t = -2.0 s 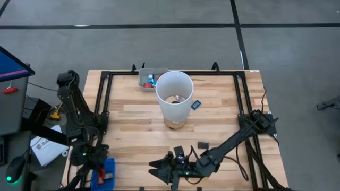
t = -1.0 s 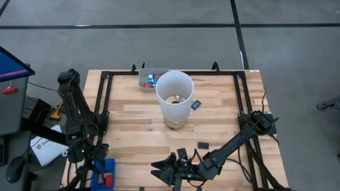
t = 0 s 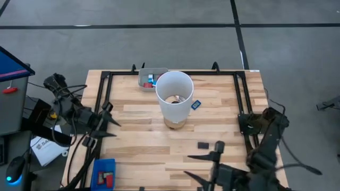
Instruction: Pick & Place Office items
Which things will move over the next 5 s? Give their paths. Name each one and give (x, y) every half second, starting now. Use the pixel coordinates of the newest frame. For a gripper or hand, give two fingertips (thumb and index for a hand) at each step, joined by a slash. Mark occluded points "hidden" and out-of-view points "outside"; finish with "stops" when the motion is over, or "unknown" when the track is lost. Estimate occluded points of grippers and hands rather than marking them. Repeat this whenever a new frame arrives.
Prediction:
robot's left gripper: (121, 128)/(117, 137) (126, 117)/(124, 127) (132, 111)/(132, 120) (136, 113)/(136, 122) (136, 112)/(136, 121) (136, 113)/(135, 122) (136, 113)/(135, 121) (135, 113)/(135, 121) (134, 114)/(133, 122) stops
robot's right gripper: (184, 172)/(188, 158) (214, 174)/(215, 166) (227, 135)/(227, 125) (226, 99)/(229, 92) (218, 106)/(221, 100) (218, 92)/(224, 91) (209, 89)/(211, 92) (196, 96)/(197, 99) (196, 100)/(198, 105) (198, 100)/(201, 107) (193, 99)/(198, 106)

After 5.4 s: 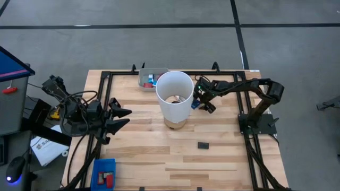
blue eraser: (195, 105) (197, 104) (197, 104) (197, 106) (200, 107) (207, 106) (208, 108) (198, 114) (186, 129) (171, 136) (164, 134)
robot's left gripper: (131, 112)/(129, 120) (131, 112)/(129, 120) (131, 112)/(129, 119) (130, 112)/(128, 120) (130, 114)/(127, 122) (130, 126)/(126, 134) (128, 143)/(123, 153) (135, 149)/(134, 159) (144, 148)/(146, 159) (154, 142)/(155, 155) (159, 133)/(161, 146)
robot's right gripper: (193, 102)/(199, 108) (195, 101)/(199, 107) (195, 102)/(200, 108) (196, 104)/(199, 108) (198, 107)/(202, 111) (205, 103)/(208, 107) (206, 105)/(208, 109) (201, 111)/(201, 113) (186, 131)/(187, 131) (172, 136)/(174, 136) (163, 132)/(165, 132)

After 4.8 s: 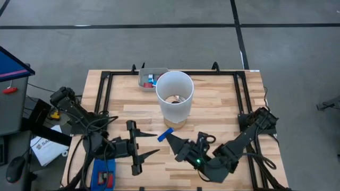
blue eraser: (165, 135) (163, 133) (161, 132) (142, 135) (124, 149) (111, 162) hidden (105, 167) stops
robot's left gripper: (157, 136)/(159, 150) (161, 129)/(163, 140) (161, 131)/(162, 134) (144, 120)/(145, 123) (119, 167)/(118, 170) (101, 172)/(101, 175) (104, 164)/(104, 166) (108, 161)/(109, 165) (115, 156)/(116, 163) (124, 142)/(125, 149) (126, 140)/(126, 148)
robot's right gripper: (166, 133)/(167, 133) (162, 133)/(164, 132) (162, 133)/(164, 133) (173, 145)/(174, 143) (188, 149)/(189, 147) (187, 147)/(189, 145) (187, 146)/(188, 145) (186, 146)/(188, 144) (185, 146)/(188, 143) (188, 156)/(194, 147) (209, 123)/(217, 112)

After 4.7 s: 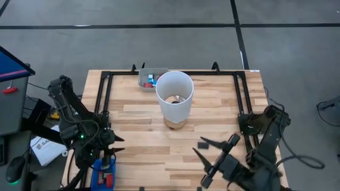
robot's left gripper: (124, 141)/(125, 148) (126, 138)/(127, 145) (130, 128)/(131, 135) (131, 129)/(132, 136) (137, 136)/(138, 145) (137, 137)/(139, 146) (138, 138)/(139, 148) (138, 140)/(139, 149) (138, 141)/(139, 150) (137, 145)/(137, 154) (137, 146)/(137, 156)
robot's right gripper: (193, 147)/(200, 137) (218, 114)/(225, 104) (249, 108)/(242, 97) (213, 116)/(215, 109) (208, 143)/(210, 136) (206, 148)/(207, 140) (207, 152)/(207, 143) (205, 153)/(207, 145) (196, 154)/(201, 148) (195, 153)/(200, 147) (199, 153)/(202, 149)

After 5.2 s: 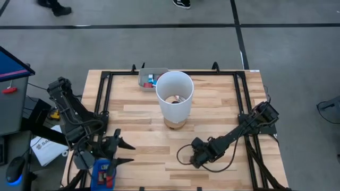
black eraser: hidden (174, 185) (173, 186) (172, 186) (172, 186) (172, 186) (172, 186) (171, 186) (169, 185) (164, 182) (152, 174)
passerby's hand: outside outside outside outside (39, 36)/(42, 43) (73, 36)/(71, 42) (125, 39)/(121, 44) (176, 45)/(171, 49) (232, 43)/(228, 47) (298, 28)/(295, 33) outside
robot's right gripper: (198, 156)/(201, 152) (176, 179)/(178, 175) (182, 174)/(183, 170) (178, 188)/(178, 178) (179, 186)/(178, 176) (176, 187)/(176, 178) (176, 187)/(175, 179) (177, 189)/(176, 182) (176, 185)/(176, 179) (171, 180)/(171, 179) (155, 170)/(155, 169)

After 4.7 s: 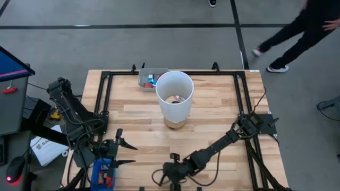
black eraser: (162, 180) (146, 170) (141, 153) (139, 144) (137, 143) (134, 141) (118, 145) hidden hidden (108, 166) (108, 166)
robot's left gripper: (138, 150)/(136, 160) (133, 150)/(131, 160) (137, 142)/(139, 153) (140, 139)/(142, 149) (138, 138)/(140, 147) (138, 140)/(139, 142) (124, 142)/(124, 144) (98, 164)/(98, 166) (107, 165)/(107, 168) (107, 162)/(107, 168) (118, 147)/(116, 156)
robot's right gripper: (165, 176)/(165, 175) (150, 165)/(150, 165) (145, 144)/(145, 144) (144, 140)/(144, 140) (142, 139)/(142, 139) (142, 143)/(142, 143) (161, 162)/(162, 159) (176, 174)/(178, 171) (179, 174)/(181, 171) (179, 174)/(181, 170) (189, 156)/(192, 153)

